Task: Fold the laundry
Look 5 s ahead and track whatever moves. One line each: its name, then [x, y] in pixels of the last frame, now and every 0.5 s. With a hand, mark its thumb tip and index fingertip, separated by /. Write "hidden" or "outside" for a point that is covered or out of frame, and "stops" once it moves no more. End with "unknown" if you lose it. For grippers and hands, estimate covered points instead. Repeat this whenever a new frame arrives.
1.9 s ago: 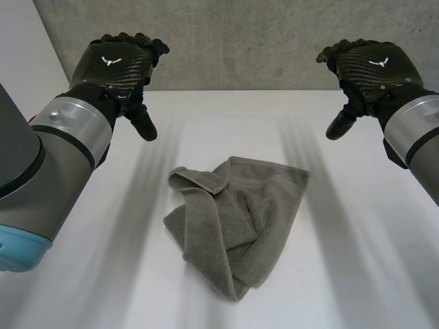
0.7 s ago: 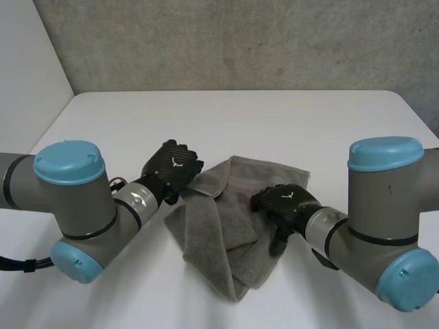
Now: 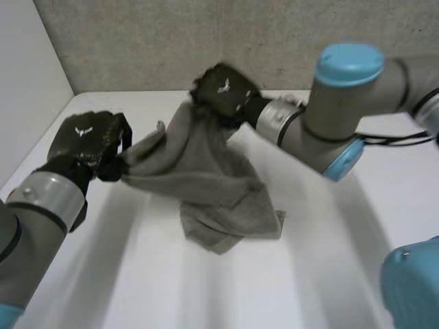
grey towel: [207, 178] [201, 183] [203, 181] [211, 175] [220, 194] [222, 201] [222, 200] [202, 202] [203, 196] [206, 195] [208, 195]
left robot hand: [119, 171]/[126, 151] [94, 159]/[101, 138] [88, 153]/[94, 135] [95, 152]/[99, 138] [112, 219]/[114, 193] [137, 231]/[138, 159] [130, 222]/[133, 153] [57, 199]/[56, 133] [78, 219]/[95, 153] [91, 236]/[112, 181] [96, 246]/[116, 203]
right robot hand: [209, 118]/[194, 101] [254, 189]/[239, 147] [279, 214]/[262, 173] [292, 209]/[271, 186] [316, 238]/[292, 217] [313, 246]/[288, 223] [314, 247]/[289, 224] [314, 245]/[290, 222] [324, 216]/[308, 197] [328, 209]/[314, 192] [329, 209]/[316, 192]

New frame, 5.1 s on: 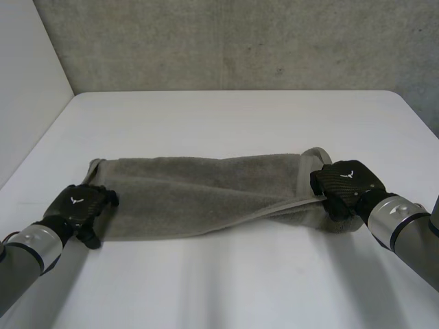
left robot hand: [96, 245]/[116, 203] [97, 237]/[114, 202] [98, 224]/[112, 194] [96, 224]/[111, 192] [84, 238]/[104, 204] [82, 228]/[99, 201] [86, 224]/[100, 200] [86, 231]/[103, 203] [84, 234]/[104, 198] [83, 236]/[106, 198] [82, 230]/[99, 209]

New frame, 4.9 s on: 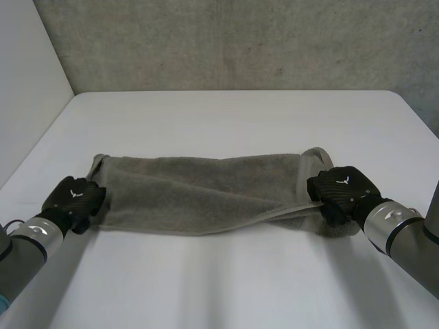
grey towel: [213, 194] [213, 194] [214, 194] [216, 193] [217, 192] [217, 191] [220, 186] [227, 177] [231, 170] [227, 170] [224, 174]
left robot hand: [81, 230]/[98, 209] [86, 235]/[107, 206] [89, 234]/[111, 204] [91, 224]/[111, 203] [89, 222]/[108, 203] [86, 223]/[104, 203] [86, 205]/[101, 186] [89, 165]/[101, 150] [92, 145]/[101, 131] [95, 174]/[105, 160] [88, 215]/[101, 198]
right robot hand: [326, 215]/[312, 197] [326, 215]/[312, 197] [326, 215]/[312, 198] [325, 215]/[312, 198] [326, 214]/[312, 197] [327, 213]/[312, 196] [330, 194]/[315, 178] [335, 155]/[321, 141] [336, 141]/[321, 128] [325, 191]/[308, 174] [336, 222]/[317, 203]

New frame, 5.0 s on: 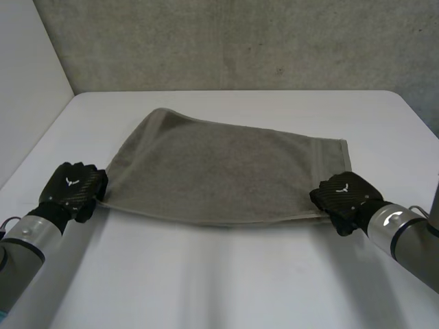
grey towel: [224, 173] [227, 175] [227, 176] [226, 176] [228, 173] [229, 169] [231, 158] [231, 118] [231, 78] [234, 86] [240, 166]
left robot hand: [87, 215]/[101, 199] [97, 217]/[109, 190] [100, 221]/[113, 191] [101, 225]/[114, 197] [96, 219]/[108, 195] [89, 211]/[102, 190] [80, 192]/[92, 174] [64, 130]/[74, 113] [48, 69]/[56, 52] [42, 70]/[51, 54] [52, 167]/[66, 152]
right robot hand: [335, 223]/[315, 203] [354, 219]/[336, 199] [356, 219]/[339, 200] [356, 219]/[338, 201] [359, 214]/[341, 196] [362, 208]/[344, 189] [368, 192]/[351, 172] [387, 132]/[372, 112] [407, 73]/[392, 51] [415, 80]/[398, 59] [405, 185]/[383, 168]

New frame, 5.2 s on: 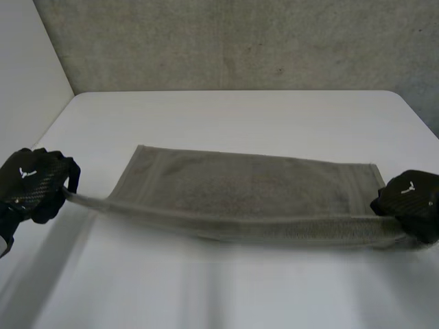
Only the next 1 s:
grey towel: [243, 198] [263, 189] [254, 186]
left robot hand: [56, 206]/[71, 191] [112, 155]/[121, 141] [128, 161]/[142, 111]
right robot hand: [401, 228]/[377, 211] [386, 170]/[370, 156] [384, 175]/[358, 132]

